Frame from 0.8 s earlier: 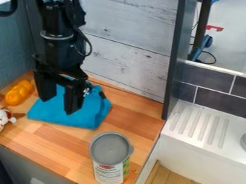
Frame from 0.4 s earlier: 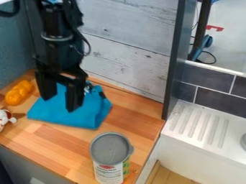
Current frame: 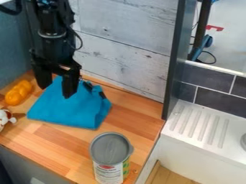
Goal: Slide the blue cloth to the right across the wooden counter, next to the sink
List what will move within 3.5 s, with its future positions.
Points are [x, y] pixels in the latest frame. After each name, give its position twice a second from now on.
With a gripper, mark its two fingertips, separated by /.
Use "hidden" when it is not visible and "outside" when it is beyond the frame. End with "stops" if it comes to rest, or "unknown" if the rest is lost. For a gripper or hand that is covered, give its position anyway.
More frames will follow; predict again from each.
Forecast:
blue cloth: [71, 105] [71, 105] [71, 105] [75, 104] [91, 107] [120, 114] [130, 124] [127, 124]
black robot gripper: [45, 87]/[68, 97] [48, 94]/[70, 102] [52, 101]/[71, 109] [58, 102]/[76, 109] [75, 104]/[92, 112] [104, 109]/[121, 119] [114, 118]/[131, 130] [108, 106]/[126, 119]

